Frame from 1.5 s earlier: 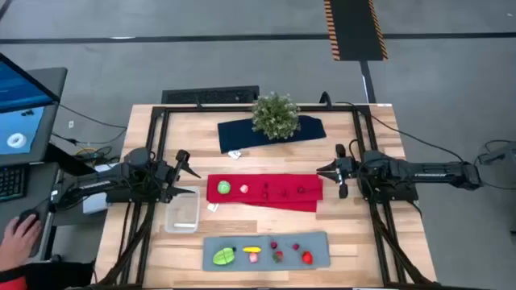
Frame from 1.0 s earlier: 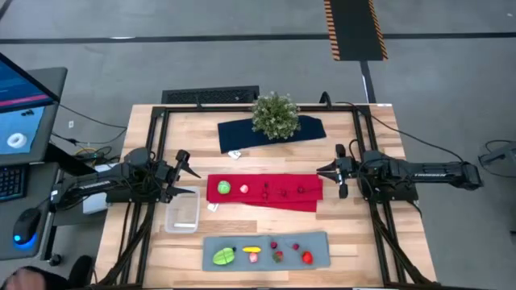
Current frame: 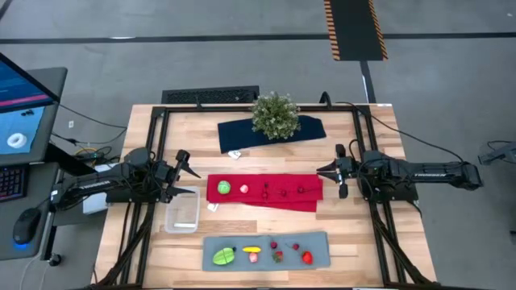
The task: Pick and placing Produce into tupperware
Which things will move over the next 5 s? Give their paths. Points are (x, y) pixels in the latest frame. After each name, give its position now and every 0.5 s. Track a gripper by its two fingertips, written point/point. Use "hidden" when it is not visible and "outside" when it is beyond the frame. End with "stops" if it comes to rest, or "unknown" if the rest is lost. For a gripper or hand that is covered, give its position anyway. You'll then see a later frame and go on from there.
robot's left gripper: (201, 178)/(196, 192) (201, 178)/(196, 192) (201, 178)/(196, 192) (201, 178)/(196, 192) (197, 166)/(192, 180) (194, 151)/(191, 164) (207, 153)/(205, 163) (220, 169)/(222, 179) (221, 174)/(226, 183) (221, 175)/(226, 184) (224, 184)/(229, 193)
robot's right gripper: (317, 173)/(316, 170) (317, 173)/(316, 170) (317, 173)/(316, 170) (316, 172)/(316, 168) (321, 149)/(321, 147) (320, 153)/(321, 150) (308, 165)/(308, 162) (301, 173)/(301, 171) (300, 186)/(300, 183) stops

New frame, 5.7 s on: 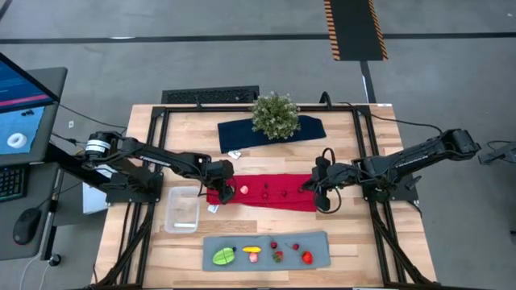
robot's left gripper: (224, 187)/(229, 195) (226, 188)/(232, 196) (227, 189)/(232, 196) (231, 190)/(236, 198) (219, 187)/(224, 197) (199, 190)/(204, 201) (180, 191)/(187, 202) (182, 199)/(189, 209) (181, 198)/(187, 208) (182, 198)/(189, 212) (189, 191)/(196, 205)

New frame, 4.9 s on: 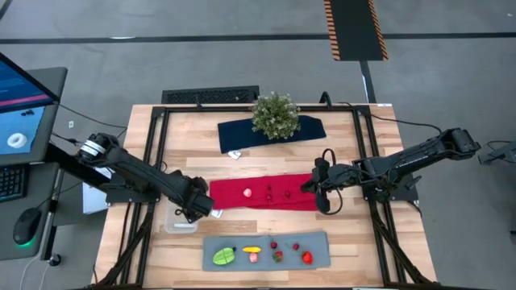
robot's left gripper: (182, 191)/(189, 205) (221, 187)/(222, 204) (210, 193)/(205, 211) (205, 197)/(196, 216) (206, 198)/(197, 217) (210, 189)/(206, 207) stops
robot's right gripper: (300, 190)/(300, 187) (300, 189)/(300, 186) (306, 195)/(305, 191) (305, 190)/(305, 187) (305, 188)/(306, 185) (302, 188)/(303, 186) (301, 191)/(302, 189) (300, 189)/(302, 187) (309, 192)/(311, 190) (314, 194)/(315, 192) (316, 195)/(318, 193)

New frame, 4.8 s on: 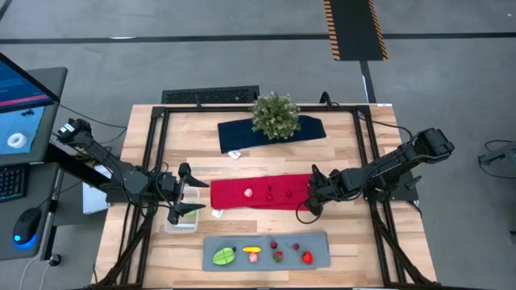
dark red cherry: hidden hidden hidden hidden hidden hidden hidden (292, 193) (267, 198) (248, 199) (238, 200)
robot's left gripper: (210, 187)/(206, 205) (210, 187)/(206, 205) (210, 187)/(206, 205) (210, 187)/(206, 205) (210, 187)/(206, 205) (210, 187)/(206, 205) (210, 187)/(206, 205) (209, 183)/(207, 201) (212, 179)/(213, 196) (222, 178)/(224, 195) (226, 185)/(227, 201)
robot's right gripper: (316, 195)/(317, 193) (316, 195)/(316, 195) (314, 195)/(314, 194) (314, 194)/(316, 193) (313, 196)/(317, 190) (314, 196)/(317, 192) (315, 194)/(315, 194) (301, 191)/(301, 191) (273, 197)/(273, 197) (255, 200)/(255, 200) (242, 208)/(242, 208)

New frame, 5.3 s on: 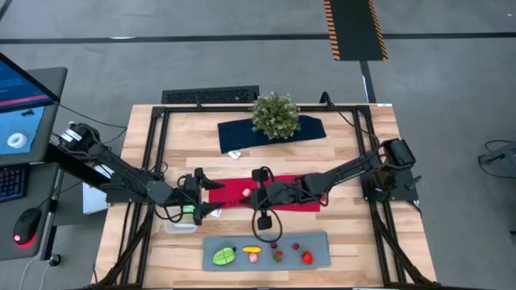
dark red cherry: (233, 201) (230, 200) (226, 198) (225, 198) (223, 198) stops
robot's right gripper: (240, 201)/(240, 201) (234, 200)/(234, 200) (233, 199)/(233, 199) (232, 199)/(232, 199) (228, 201)/(228, 201) (228, 199)/(228, 199) (229, 198)/(229, 198) (229, 197)/(229, 197) (229, 197)/(229, 197) (231, 198)/(231, 197) (235, 207)/(234, 197)

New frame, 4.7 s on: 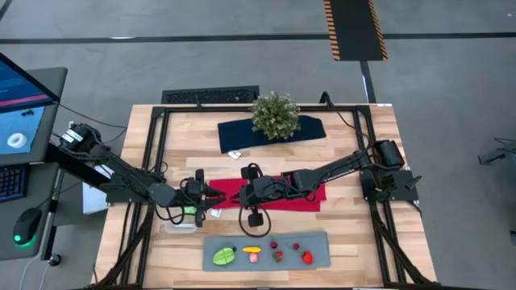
dark red cherry: (221, 197) (220, 197) (212, 198) (198, 197) (186, 195) (184, 196) (188, 198) (189, 198) (189, 198) hidden (189, 198)
robot's left gripper: (227, 194)/(227, 198) (227, 194)/(227, 198) (217, 196)/(218, 200) (202, 198)/(202, 201) (187, 192)/(188, 194) (185, 195)/(187, 196) (184, 193)/(188, 198) (199, 183)/(201, 190) (211, 184)/(211, 195) (219, 200)/(219, 209) (226, 227)/(226, 238)
robot's right gripper: (231, 202)/(231, 199) (242, 211)/(240, 196) (252, 217)/(251, 202) (254, 225)/(252, 210) (253, 228)/(252, 212) (253, 228)/(252, 212) (254, 228)/(252, 212) (253, 229)/(250, 214) (265, 236)/(260, 219) (287, 227)/(285, 209) (288, 225)/(286, 207)

